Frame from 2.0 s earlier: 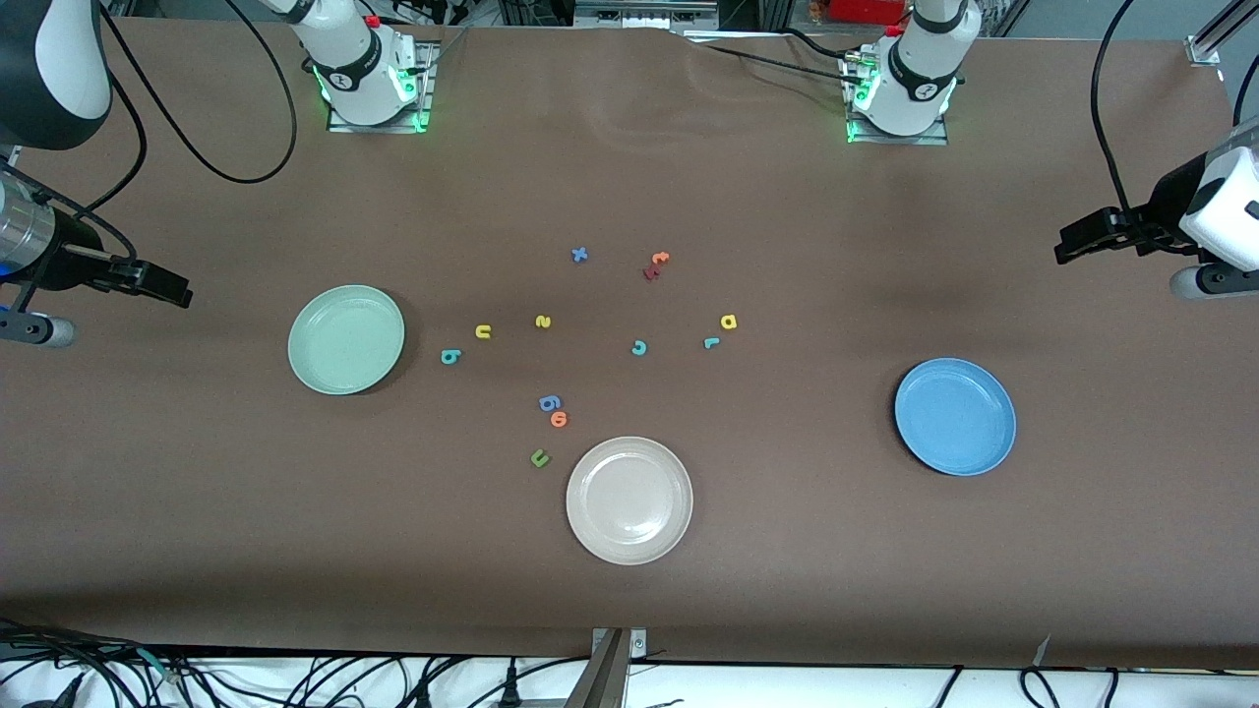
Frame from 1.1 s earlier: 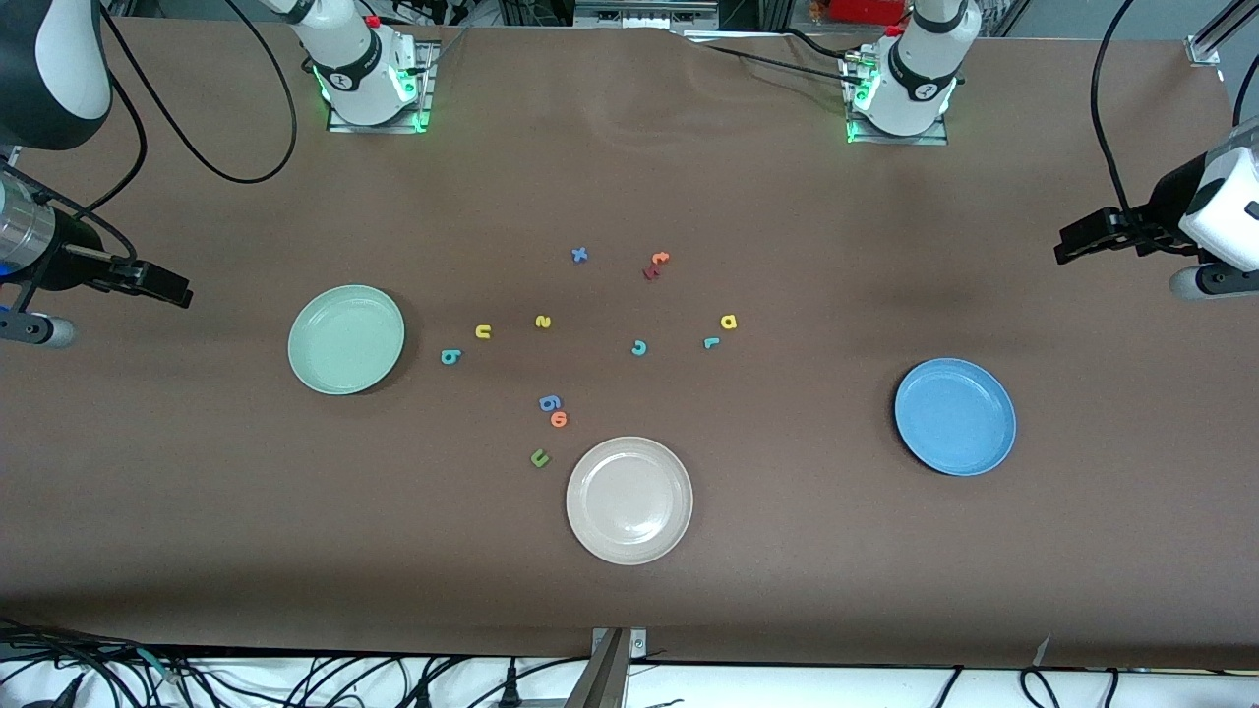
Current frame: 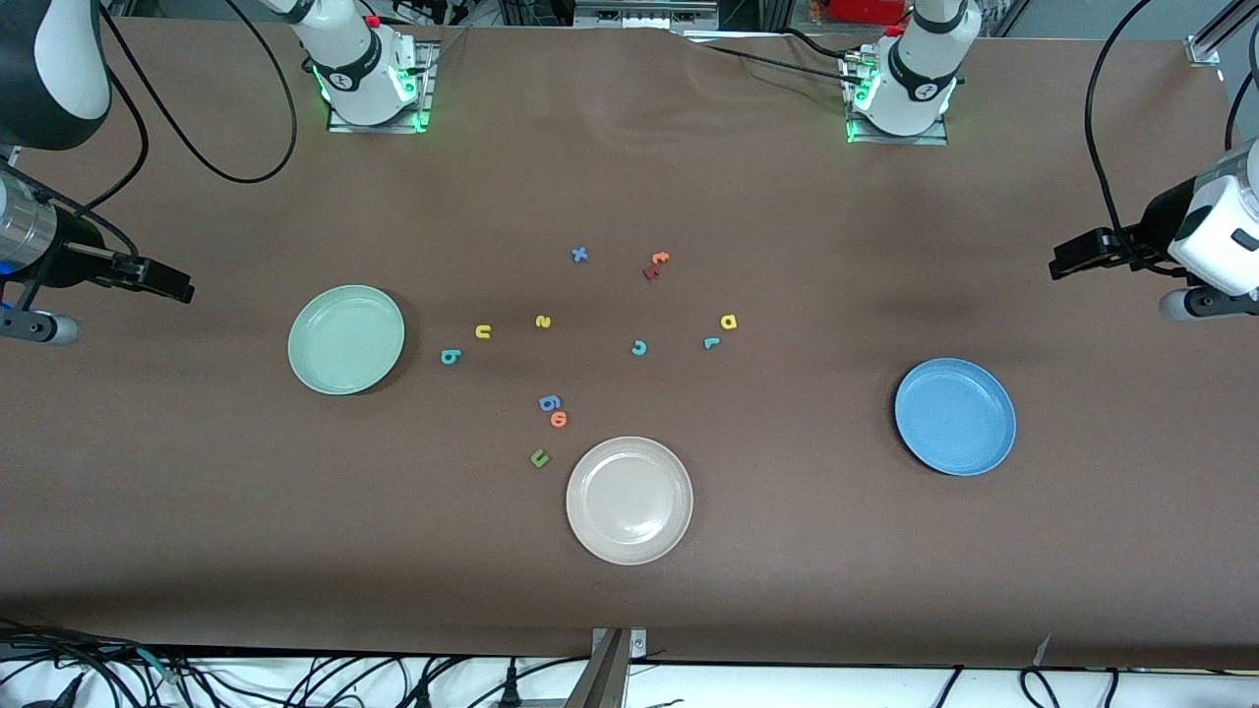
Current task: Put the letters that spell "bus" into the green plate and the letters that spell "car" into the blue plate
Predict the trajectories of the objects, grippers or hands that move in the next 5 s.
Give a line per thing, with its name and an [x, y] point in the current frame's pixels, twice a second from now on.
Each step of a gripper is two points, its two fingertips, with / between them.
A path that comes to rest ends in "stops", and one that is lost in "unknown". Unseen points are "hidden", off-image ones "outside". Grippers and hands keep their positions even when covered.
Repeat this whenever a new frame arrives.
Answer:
robot's left gripper: [1054, 271]/[1127, 263] [1057, 274]/[1131, 266] [1057, 274]/[1131, 267] [1055, 274]/[1130, 267] [1054, 274]/[1128, 267] [1039, 273]/[1114, 267] [1030, 283]/[1103, 276] [990, 313]/[1057, 307] [925, 328]/[988, 320] [818, 352]/[876, 345] [763, 346]/[815, 338]
robot's right gripper: [118, 282]/[188, 296] [159, 281]/[227, 298] [269, 294]/[332, 319] [370, 320]/[426, 345] [432, 318]/[480, 339] [448, 313]/[491, 332] [461, 321]/[502, 331] [464, 324]/[500, 330] [466, 326]/[501, 332] [471, 329]/[498, 333] [477, 331]/[491, 333]

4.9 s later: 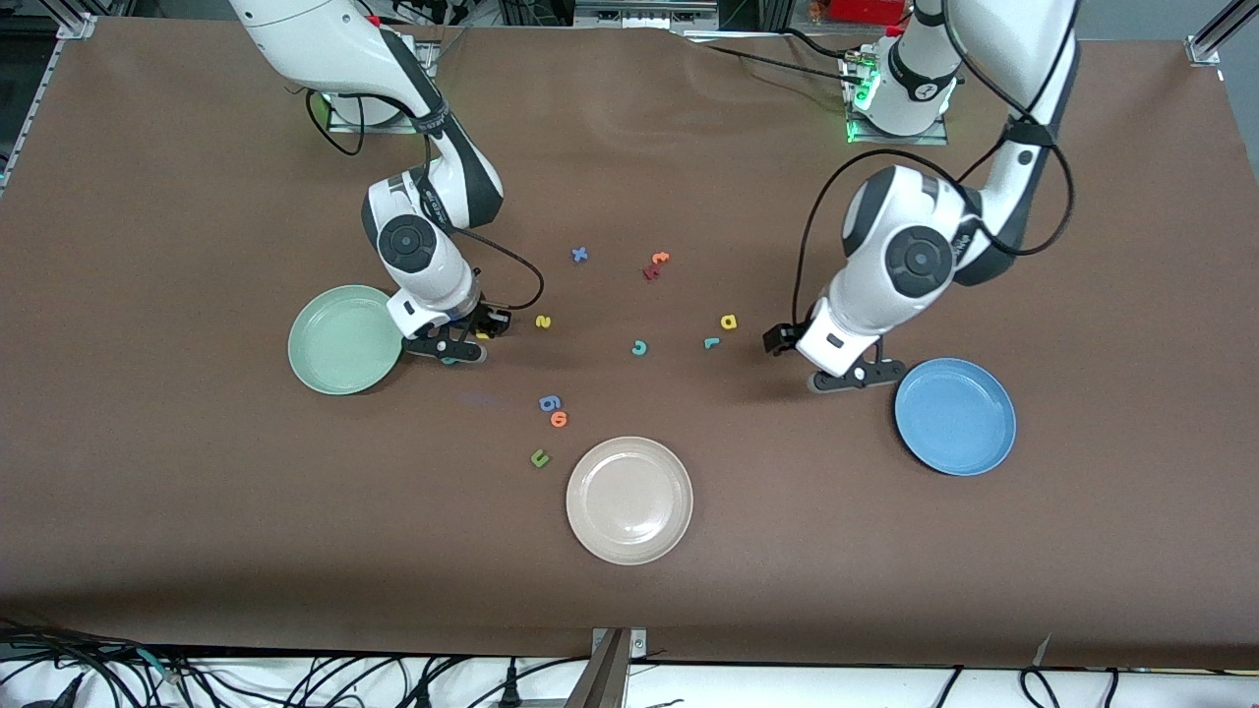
yellow letter u: [484, 332] [484, 332] [437, 332] hidden hidden hidden hidden hidden hidden hidden [336, 315]
robot's left gripper: [775, 349]/[828, 342] [744, 331]/[795, 326] [743, 332]/[790, 329] [729, 325]/[776, 323] [718, 322]/[764, 319] [712, 329]/[756, 324] [718, 329]/[748, 325] [715, 324]/[744, 320] [718, 323]/[735, 320] [722, 322]/[737, 319] [792, 341]/[809, 337]
robot's right gripper: [477, 331]/[491, 333] [477, 330]/[491, 332] [438, 329]/[453, 332] [365, 322]/[381, 324] [324, 307]/[339, 308] [328, 308]/[344, 309] [310, 313]/[357, 315] [359, 328]/[410, 338] [404, 352]/[452, 364] [428, 356]/[474, 368] [434, 357]/[475, 367]

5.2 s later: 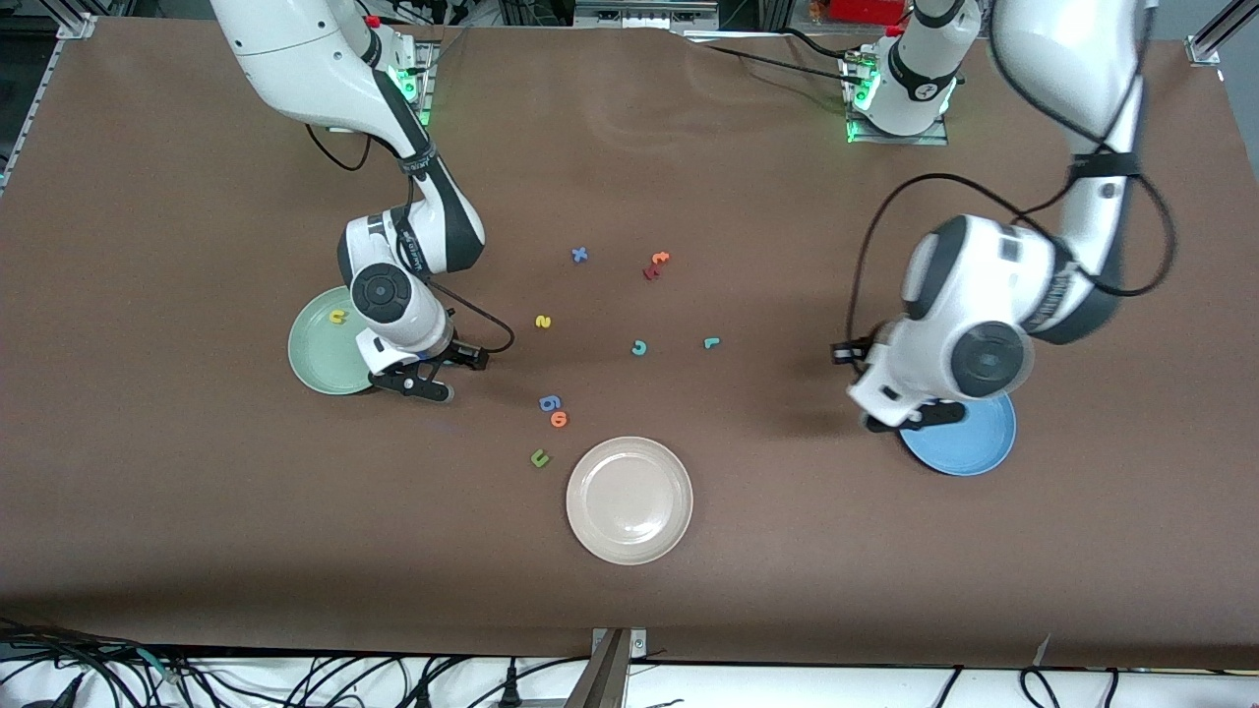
robot's left gripper: [851, 346]/[869, 344] [923, 363]/[941, 361] [937, 400]/[954, 399] [940, 411]/[956, 410] [942, 415]/[981, 412] [968, 400]/[1025, 394] [964, 359]/[1024, 356] [865, 340]/[919, 334] [781, 330]/[834, 325] [726, 355]/[776, 341] [705, 358]/[752, 342]
robot's right gripper: [433, 354]/[473, 364] [442, 355]/[461, 360] [443, 355]/[458, 358] [403, 342]/[419, 345] [343, 328]/[360, 331] [347, 314]/[367, 317] [343, 317]/[394, 329] [445, 302]/[491, 324] [513, 312]/[560, 321] stops

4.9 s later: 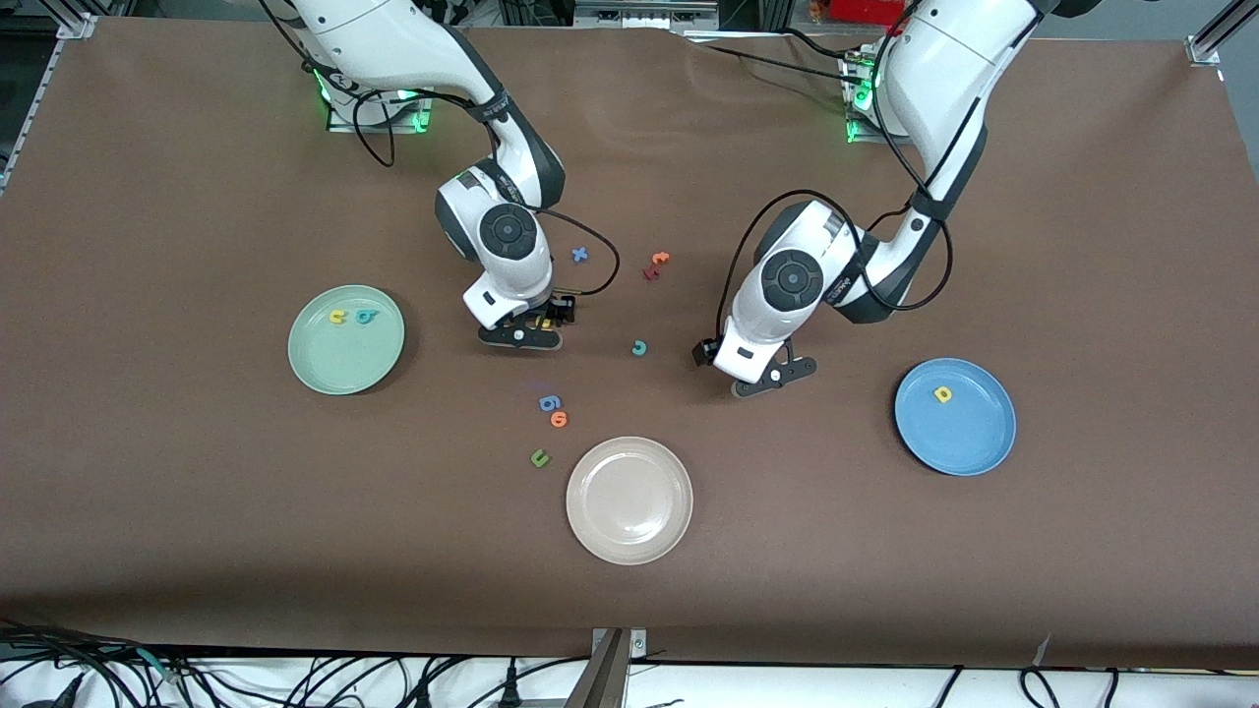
yellow letter s: [543, 321] [543, 321] hidden hidden hidden hidden hidden hidden hidden [358, 348] [358, 348]
robot's left gripper: [708, 358]/[756, 342] [697, 351]/[744, 335] [694, 346]/[739, 332] [695, 342]/[730, 331] [699, 343]/[720, 335] [701, 342]/[716, 336] [724, 353]/[739, 348] [804, 363]/[821, 361] [890, 377]/[908, 378] [929, 380]/[947, 383] [936, 394]/[958, 399]
robot's right gripper: [515, 317]/[558, 321] [525, 323]/[553, 325] [528, 324]/[554, 327] [535, 324]/[552, 327] [537, 325]/[551, 326] [500, 325]/[515, 327] [394, 345]/[411, 345] [345, 348]/[360, 347] [347, 349]/[365, 348] [288, 338]/[343, 336] [177, 283]/[242, 288]

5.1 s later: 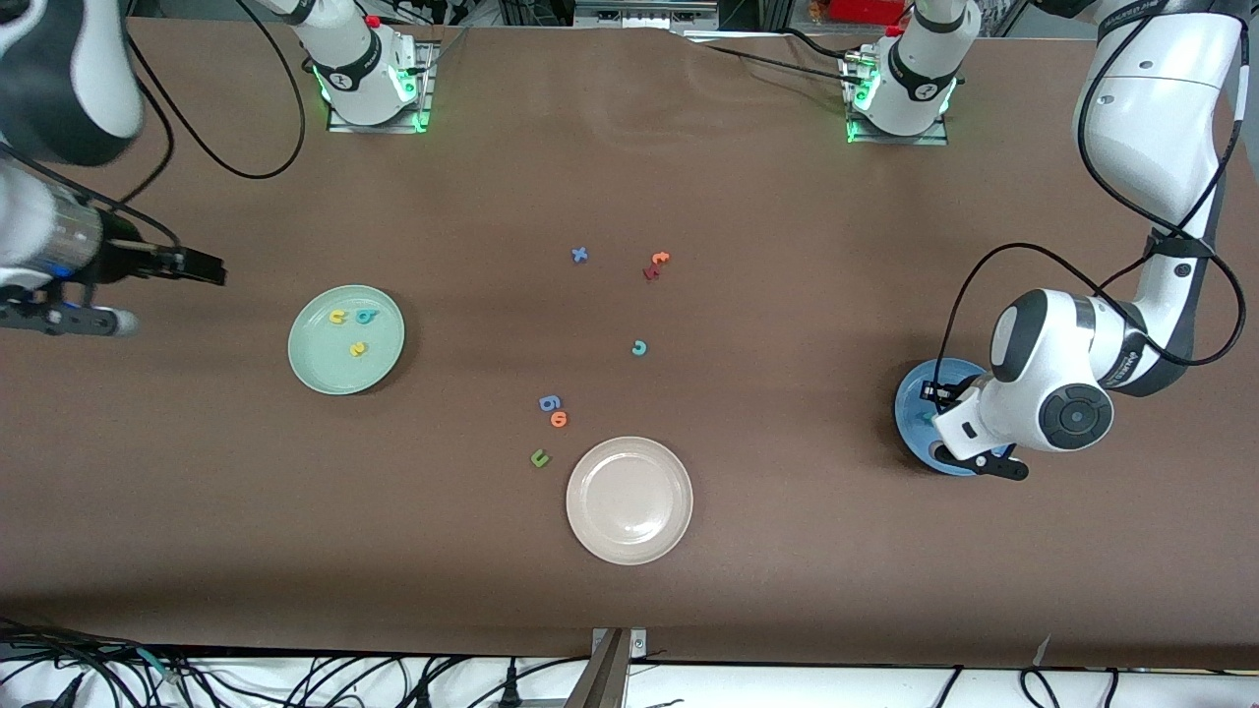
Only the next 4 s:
robot's left gripper: [933, 393]/[961, 400] [863, 389]/[918, 394] [720, 363]/[774, 358] [653, 350]/[704, 341] [636, 341]/[685, 331] [620, 338]/[668, 330] [624, 341]/[666, 333] [624, 342]/[656, 336] [628, 343]/[650, 339]
robot's right gripper: [154, 273]/[222, 279] [102, 262]/[176, 271] [117, 277]/[192, 285] stops

